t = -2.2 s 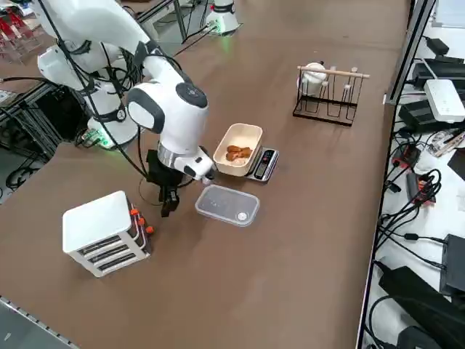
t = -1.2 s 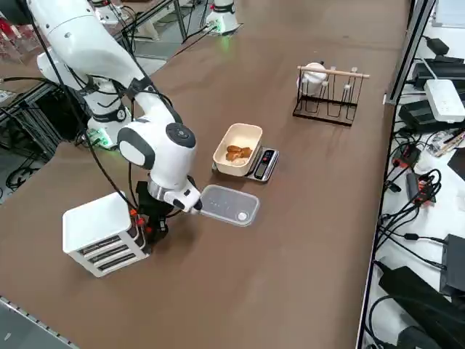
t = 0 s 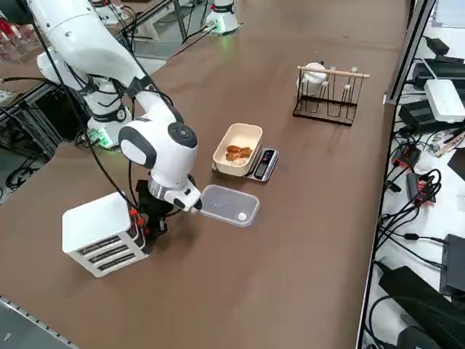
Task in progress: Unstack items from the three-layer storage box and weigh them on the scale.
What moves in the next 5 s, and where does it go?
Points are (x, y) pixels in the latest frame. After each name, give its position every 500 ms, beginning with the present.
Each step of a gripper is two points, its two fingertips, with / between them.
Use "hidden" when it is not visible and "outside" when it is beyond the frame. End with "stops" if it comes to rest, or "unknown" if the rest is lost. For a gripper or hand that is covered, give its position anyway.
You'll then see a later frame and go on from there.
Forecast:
dark translucent drawer with red handle: (132, 238) (132, 238) (132, 238) (132, 238) (137, 236) (145, 232) (154, 228) (159, 225) stops
gripper: (151, 237)/(150, 231) (151, 235)/(150, 232) (151, 234)/(150, 231) (151, 234)/(150, 231) (153, 233)/(152, 230) (168, 225)/(167, 222) (174, 221)/(174, 219) (181, 219)/(180, 215) (187, 215)/(183, 194) (175, 210)/(170, 189) (159, 226)/(156, 210)

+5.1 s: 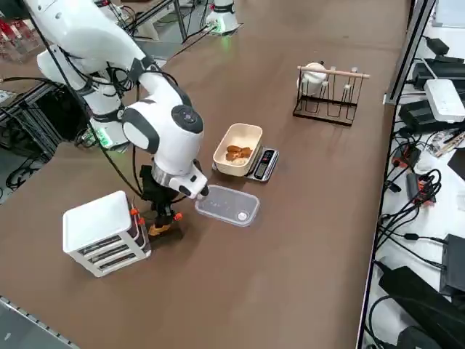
orange-brown toy chicken piece: (160, 226) (160, 226) (159, 227) (157, 229) (165, 214) (177, 195) (191, 179) (209, 168) (227, 156) hidden hidden
gripper: (158, 227)/(155, 210) (161, 230)/(158, 214) (162, 235)/(159, 219) (161, 238)/(158, 223) (157, 236)/(155, 224) (177, 210)/(177, 197) (199, 174)/(200, 161) (224, 153)/(228, 142) (225, 157)/(235, 135) (201, 181)/(201, 165) (187, 187)/(187, 186)

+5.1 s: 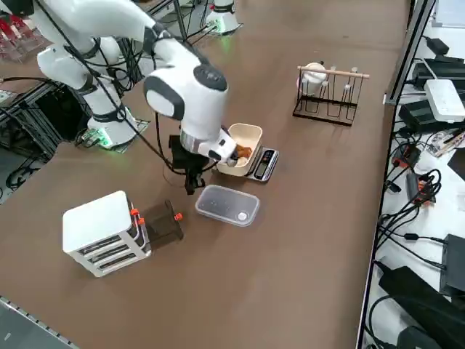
dark translucent drawer with red handle: (161, 225) (160, 225) (157, 227) (147, 231) (137, 236) (132, 238) stops
gripper: (189, 190)/(189, 190) (185, 205)/(185, 205) (177, 215)/(177, 214) (159, 221)/(159, 221) (149, 227)/(149, 226) (149, 227)/(148, 226) (150, 224)/(149, 223) (189, 193)/(190, 191) (222, 150)/(230, 136) (212, 142)/(229, 120) (212, 125)/(230, 102)

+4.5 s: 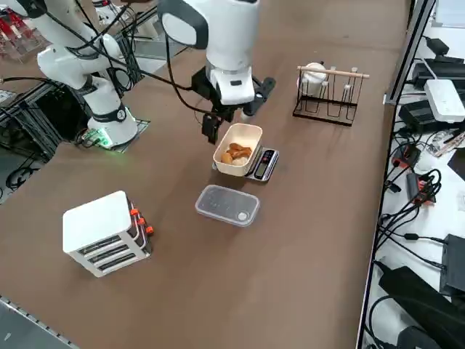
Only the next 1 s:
gripper: (212, 142)/(229, 120) (212, 125)/(230, 102) (219, 98)/(238, 77)

